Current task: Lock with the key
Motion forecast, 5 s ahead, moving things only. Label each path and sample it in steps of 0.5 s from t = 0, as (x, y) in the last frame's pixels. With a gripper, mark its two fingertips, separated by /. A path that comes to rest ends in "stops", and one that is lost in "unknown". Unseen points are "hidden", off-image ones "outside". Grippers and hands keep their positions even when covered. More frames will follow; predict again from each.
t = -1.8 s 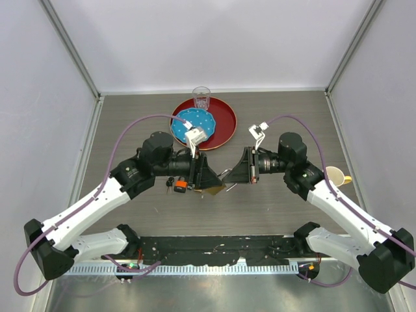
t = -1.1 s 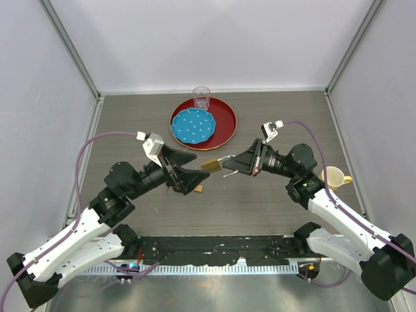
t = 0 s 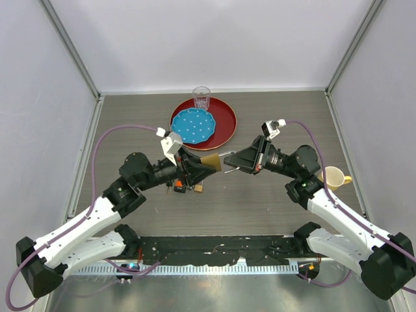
large brass padlock: (220, 162) (220, 162) (220, 163) (219, 162) (216, 161) (209, 176) (209, 178) (211, 182) stops
robot's left gripper: (213, 164)/(216, 169) (213, 163)/(217, 171) (215, 165)/(216, 169) (215, 164)/(217, 168) (210, 161)/(212, 162) (202, 176)/(204, 176) (200, 183)/(203, 183) (204, 183)/(207, 183) (204, 186)/(207, 185) (204, 183)/(206, 182) (206, 183)/(208, 182)
robot's right gripper: (225, 158)/(224, 159) (225, 158)/(224, 159) (225, 160)/(225, 161) (225, 163)/(224, 164) (224, 167)/(232, 166) (237, 177)/(247, 175) (243, 182)/(255, 181) (232, 179)/(244, 179) (234, 180)/(246, 179) (225, 178)/(235, 177) (221, 180)/(229, 180)

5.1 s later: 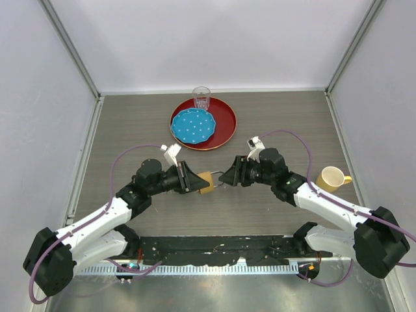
large brass padlock: (211, 181) (211, 180) (211, 179) (213, 178) (216, 179) (221, 180) (220, 179) (218, 177) (222, 176) (225, 176) (227, 173)
robot's left gripper: (206, 183)/(208, 182) (207, 182)/(209, 182) (207, 181)/(209, 181) (210, 180)/(212, 179) (212, 180)/(214, 180) (219, 183)/(222, 183) (219, 182)/(221, 182) (216, 179)/(217, 179) (218, 179)/(220, 179) (223, 178)/(225, 178) (226, 174)/(227, 174)
robot's right gripper: (220, 179)/(228, 178) (220, 175)/(222, 175) (221, 176)/(223, 176) (223, 175)/(225, 175) (225, 176)/(227, 176) (230, 181)/(232, 181) (230, 179)/(232, 179) (227, 173)/(229, 173) (228, 173)/(230, 173) (232, 174)/(234, 173) (233, 170)/(235, 169)

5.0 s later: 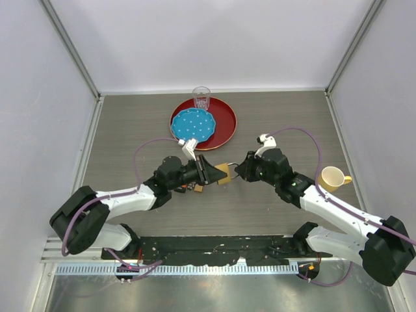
large brass padlock: (227, 173) (231, 169) (233, 166) (222, 169) (201, 180) (201, 173) (203, 169) (204, 166) (209, 165) (218, 178) (219, 180)
robot's left gripper: (225, 174)/(227, 174) (231, 169)/(233, 169) (233, 162)/(235, 162) (219, 164)/(220, 164) (197, 176)/(199, 175) (198, 168)/(200, 167) (201, 162)/(202, 162) (202, 160)/(203, 161) (200, 170)/(205, 174) (195, 171)/(205, 180) (211, 180)/(218, 190)
robot's right gripper: (233, 170)/(235, 169) (236, 167)/(239, 167) (237, 170)/(240, 170) (228, 170)/(234, 169) (220, 161)/(234, 154) (214, 167)/(224, 167) (207, 164)/(211, 165) (209, 161)/(210, 161) (215, 157)/(216, 156) (219, 173)/(220, 172) (218, 175)/(218, 174)

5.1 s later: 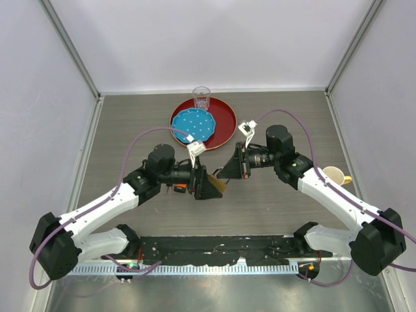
large brass padlock: (220, 181) (221, 183) (210, 180) (215, 182) (215, 183) (217, 183) (219, 179) (220, 178) (222, 175) (223, 169) (225, 166)
robot's left gripper: (216, 184)/(222, 194) (221, 190)/(222, 193) (213, 187)/(215, 189) (218, 188)/(220, 190) (219, 187)/(220, 190) (209, 180)/(213, 189) (214, 186)/(218, 194) (217, 192)/(219, 195) (219, 194)/(219, 194) (218, 202)/(218, 203) (214, 204)/(214, 204)
robot's right gripper: (217, 175)/(218, 174) (218, 174)/(220, 170) (218, 165)/(222, 159) (207, 171)/(208, 167) (206, 170)/(206, 169) (208, 168)/(209, 168) (211, 164)/(212, 164) (213, 163)/(213, 162) (215, 162)/(215, 161) (218, 155)/(218, 154) (221, 150)/(222, 150)

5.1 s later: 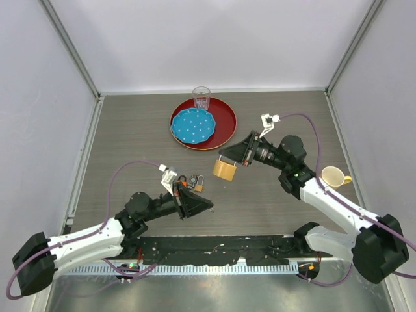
large brass padlock: (226, 166) (221, 175) (218, 179) stops
small silver key: (212, 209) (205, 205) (206, 206) (205, 204) (205, 199) (204, 191) hidden hidden (205, 179) stops
robot's left gripper: (213, 203)/(213, 203) (204, 198)/(204, 198) (206, 199)/(206, 199) (206, 199)/(206, 199) (206, 193)/(206, 193) (206, 183)/(207, 183) (212, 179)/(212, 179) (209, 179)/(211, 179) (202, 174)/(222, 176) (203, 168)/(221, 169) (177, 164)/(198, 165)
robot's right gripper: (221, 150)/(221, 150) (215, 167)/(216, 167) (212, 172)/(213, 173) (212, 168)/(219, 169) (214, 164)/(226, 165) (220, 156)/(235, 155) (226, 162)/(242, 161) (227, 163)/(243, 161) (227, 164)/(243, 162) (227, 164)/(243, 162) (242, 161)/(261, 161)

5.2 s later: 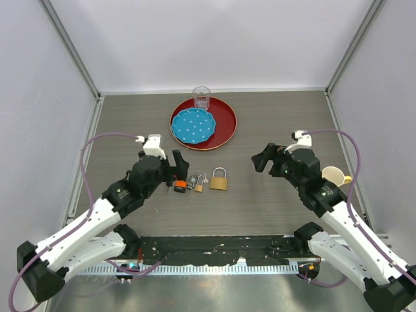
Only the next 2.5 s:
robot's left gripper: (165, 163)/(188, 163) (152, 171)/(175, 170) (152, 173)/(175, 172) (159, 176)/(181, 174) (162, 177)/(184, 175) (165, 178)/(187, 177)
robot's right gripper: (254, 157)/(274, 160) (274, 154)/(296, 159) (272, 157)/(294, 162) (268, 162)/(289, 168) (260, 165)/(281, 172) (256, 168)/(277, 174)

